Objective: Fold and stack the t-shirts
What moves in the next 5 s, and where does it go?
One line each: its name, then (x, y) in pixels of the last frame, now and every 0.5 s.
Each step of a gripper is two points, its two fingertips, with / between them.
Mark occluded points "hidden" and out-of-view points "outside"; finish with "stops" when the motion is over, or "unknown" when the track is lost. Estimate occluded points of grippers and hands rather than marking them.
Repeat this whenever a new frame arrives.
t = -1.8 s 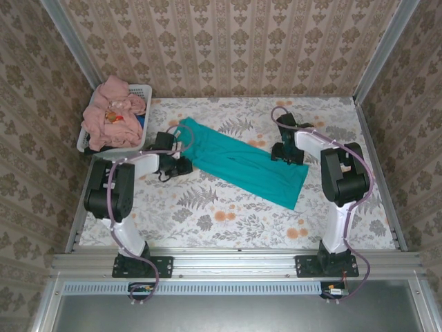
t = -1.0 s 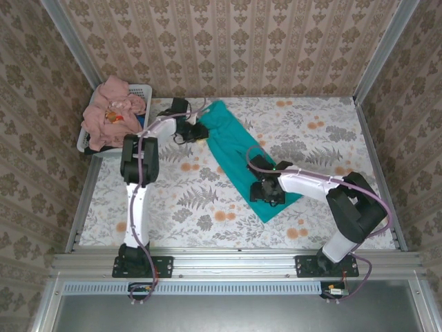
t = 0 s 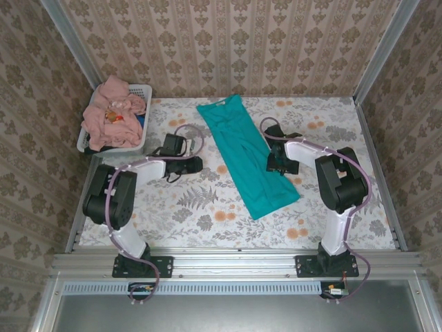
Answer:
teal t-shirt: (249, 158) (243, 164) (237, 169) (234, 172) (234, 172) (234, 172) (234, 172) (234, 172) (234, 169) (232, 154) (233, 148)
robot's left gripper: (195, 165)/(200, 165) (206, 142)/(210, 141) (198, 162)/(203, 161) (203, 214)/(214, 215) (204, 227)/(214, 229) (205, 227)/(210, 228) (212, 220)/(217, 220) (209, 227)/(219, 230) (212, 228)/(213, 228) (209, 182)/(210, 182) (210, 156)/(211, 156)
robot's right gripper: (274, 169)/(290, 171) (261, 182)/(277, 183) (258, 205)/(275, 207) (259, 223)/(274, 226) (255, 228)/(267, 229) (257, 227)/(263, 227) (259, 219)/(261, 220) (259, 219)/(261, 219) (260, 218)/(262, 218) (258, 178)/(258, 178) (251, 151)/(252, 152)

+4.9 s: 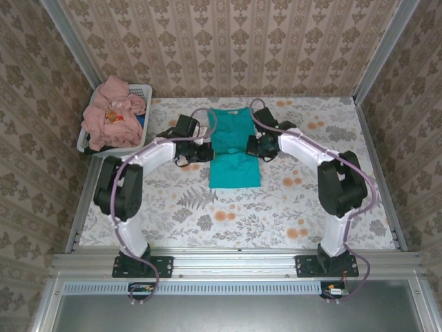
teal t-shirt: (233, 148) (233, 148) (233, 147) (234, 147) (238, 146) (239, 147) (239, 148) (238, 150) (238, 152) (237, 154) (239, 170)
robot's left gripper: (212, 157)/(213, 157) (210, 156)/(212, 155) (200, 148)/(204, 147) (219, 160)/(221, 160) (210, 167)/(213, 167) (220, 181)/(228, 181) (224, 183)/(226, 183) (220, 187)/(220, 187) (214, 160)/(214, 160) (219, 169)/(220, 169) (220, 211)/(221, 211)
robot's right gripper: (252, 153)/(253, 153) (252, 149)/(256, 150) (248, 147)/(254, 149) (244, 150)/(253, 153) (249, 155)/(261, 158) (258, 175)/(270, 178) (260, 177)/(268, 180) (261, 180)/(261, 181) (251, 151)/(251, 151) (258, 166)/(259, 167) (265, 203)/(266, 203)

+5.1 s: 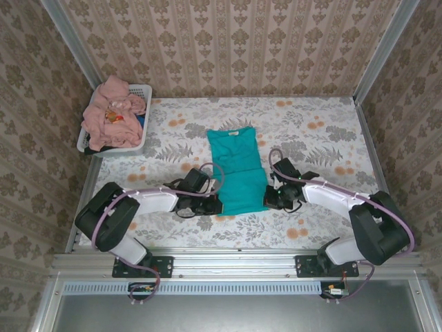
teal t-shirt: (239, 172) (243, 175) (243, 176) (244, 176) (244, 176) (244, 176) (243, 169) (242, 161) (241, 158) stops
robot's left gripper: (221, 211)/(222, 211) (215, 212)/(221, 212) (218, 217)/(227, 218) (219, 222)/(228, 223) (220, 222)/(225, 222) (229, 215)/(238, 216) (231, 209)/(231, 209) (225, 167)/(225, 166) (224, 158)/(226, 157) (213, 142)/(216, 140) (212, 158)/(217, 157)
robot's right gripper: (266, 204)/(266, 204) (270, 208)/(271, 208) (272, 214)/(283, 216) (269, 213)/(277, 216) (271, 214)/(275, 215) (271, 215)/(275, 216) (273, 206)/(273, 206) (261, 164)/(262, 164) (257, 149)/(257, 150) (254, 134)/(260, 137) (241, 146)/(254, 145)

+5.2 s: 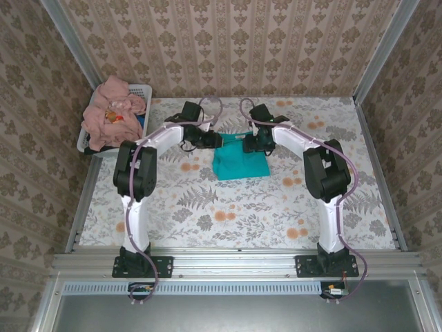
teal t-shirt: (240, 156) (241, 153) (239, 147) (238, 145) (238, 145) (244, 143) (254, 140) (264, 137) (303, 124) (329, 123) (329, 123)
robot's left gripper: (217, 146)/(222, 146) (217, 144)/(218, 144) (217, 132)/(217, 132) (207, 135)/(210, 135) (218, 127)/(223, 127) (229, 155)/(232, 155) (206, 132)/(222, 133) (148, 144)/(170, 140) (134, 151)/(157, 144) (130, 153)/(154, 147) (128, 183)/(152, 179)
robot's right gripper: (247, 149)/(260, 148) (252, 141)/(257, 141) (253, 130)/(254, 130) (248, 133)/(257, 134) (246, 121)/(252, 121) (257, 121)/(262, 122) (245, 136)/(255, 138) (245, 142)/(258, 142) (301, 128)/(313, 129) (328, 125)/(342, 128) (308, 143)/(333, 148)

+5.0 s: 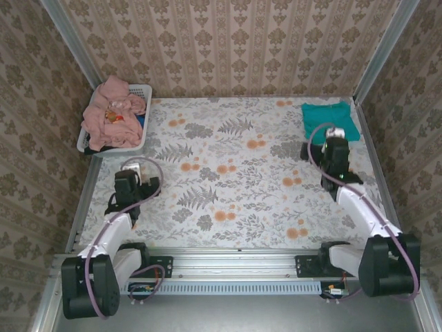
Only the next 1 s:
robot's left gripper: (128, 184)/(153, 180) (129, 164)/(153, 161) (135, 159)/(158, 158)
robot's right gripper: (308, 145)/(334, 149) (303, 154)/(327, 158) (301, 153)/(325, 156)

